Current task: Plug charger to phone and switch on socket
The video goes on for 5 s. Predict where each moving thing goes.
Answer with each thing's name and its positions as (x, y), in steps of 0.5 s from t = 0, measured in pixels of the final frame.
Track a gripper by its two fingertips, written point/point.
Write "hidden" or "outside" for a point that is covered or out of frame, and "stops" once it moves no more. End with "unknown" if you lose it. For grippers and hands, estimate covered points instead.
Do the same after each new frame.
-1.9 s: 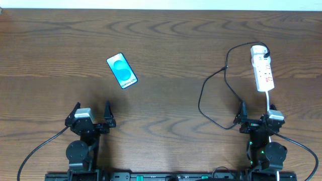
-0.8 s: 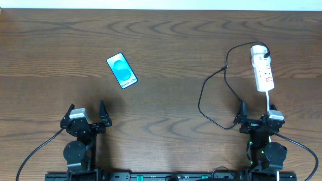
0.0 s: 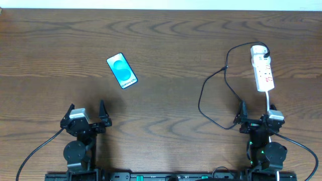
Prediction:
robot's left gripper: (75, 106)/(102, 101) (74, 105)/(101, 101) (64, 98)/(94, 94) (52, 100)/(87, 97) (38, 80)/(79, 78) (51, 44)/(86, 41) (59, 48)/(90, 41) (76, 71)/(103, 63) (74, 72)/(100, 60) (75, 48)/(103, 34) (93, 50)/(117, 39)

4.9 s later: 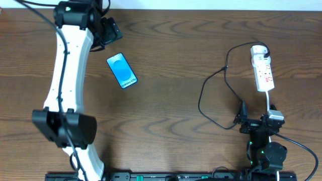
blue-screen smartphone: (122, 71) (122, 71) (122, 71) (122, 71) (122, 71) (122, 71) (122, 71) (122, 71) (122, 74) (121, 77) (140, 83)
robot's left gripper: (88, 47)/(113, 36) (104, 63)/(125, 54) (107, 65)/(128, 58) (108, 65)/(128, 56) (107, 73)/(126, 64) (110, 72)/(129, 64) (110, 74)/(129, 66) (112, 76)/(129, 66) (114, 75)/(128, 67) (113, 81)/(128, 73) (129, 88)/(143, 78)

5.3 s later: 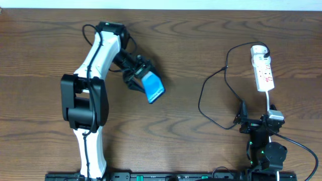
blue-screen smartphone: (151, 86) (166, 87) stops
robot's left gripper: (146, 91)/(160, 79) (160, 91)/(173, 77) stops
robot's right gripper: (243, 101)/(270, 105) (243, 101)/(270, 105) (243, 101)/(271, 105) (242, 100)/(266, 105) (236, 101)/(243, 106) (248, 98)/(254, 106) (254, 91)/(269, 100) (230, 79)/(244, 82) (223, 77)/(235, 82) (202, 79)/(221, 85) (182, 84)/(199, 91)

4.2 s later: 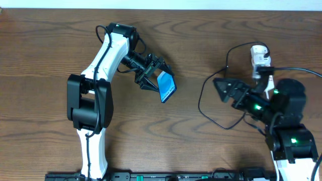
blue-screen smartphone: (166, 86) (166, 86) (166, 86) (166, 86) (166, 86) (166, 86) (168, 87) (173, 80) (179, 81) (183, 82) (189, 76)
robot's left gripper: (161, 90)/(173, 76) (161, 90)/(173, 76) (161, 90)/(173, 76) (161, 90)/(173, 76) (161, 90)/(173, 76) (161, 90)/(173, 76) (161, 90)/(173, 76) (149, 83)/(162, 66) (99, 70)/(114, 53) (69, 115)/(97, 104) (83, 123)/(102, 108)
robot's right gripper: (214, 80)/(228, 86) (189, 81)/(209, 87) (177, 87)/(194, 95) (165, 89)/(178, 95) (162, 89)/(172, 93) (165, 89)/(168, 90) (166, 89)/(166, 89) (170, 86)/(170, 86) (180, 89)/(180, 89) (180, 90)/(180, 90) (187, 87)/(187, 87)

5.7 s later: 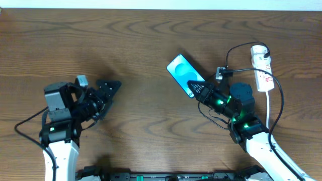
blue-screen smartphone: (186, 75) (183, 77) (182, 78) (180, 79) (178, 81) (169, 86) (163, 89) (162, 89) (159, 89) stops
robot's left gripper: (112, 99)/(120, 83) (136, 102)/(147, 94) (114, 126)/(131, 117) (120, 105)/(129, 91) (146, 93)/(149, 79) (155, 91)/(155, 75) (156, 92)/(154, 73) (156, 88)/(154, 73) (156, 86)/(155, 77) (157, 85)/(156, 81) (158, 84)/(158, 83)
robot's right gripper: (189, 83)/(189, 83) (187, 83)/(187, 83) (186, 84)/(186, 84) (185, 84)/(185, 84) (184, 85)/(184, 85) (172, 92)/(172, 92) (167, 95)/(167, 95) (164, 94)/(164, 94) (161, 95)/(161, 95) stops

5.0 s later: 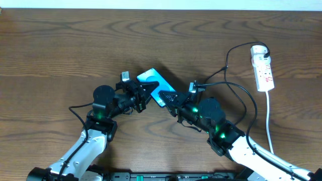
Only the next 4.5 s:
blue-screen smartphone: (157, 88) (151, 94) (146, 97) stops
robot's left gripper: (158, 84)/(158, 83) (151, 91)/(151, 91) (147, 94)/(147, 94) stops
robot's right gripper: (159, 94)/(160, 95) (157, 101)/(160, 105) (164, 97)/(173, 97) (191, 82)/(205, 84) (200, 62)/(220, 69) (201, 65)/(218, 73) (208, 69)/(217, 77) (202, 79)/(202, 79) (183, 95)/(196, 93) (190, 79)/(204, 82)

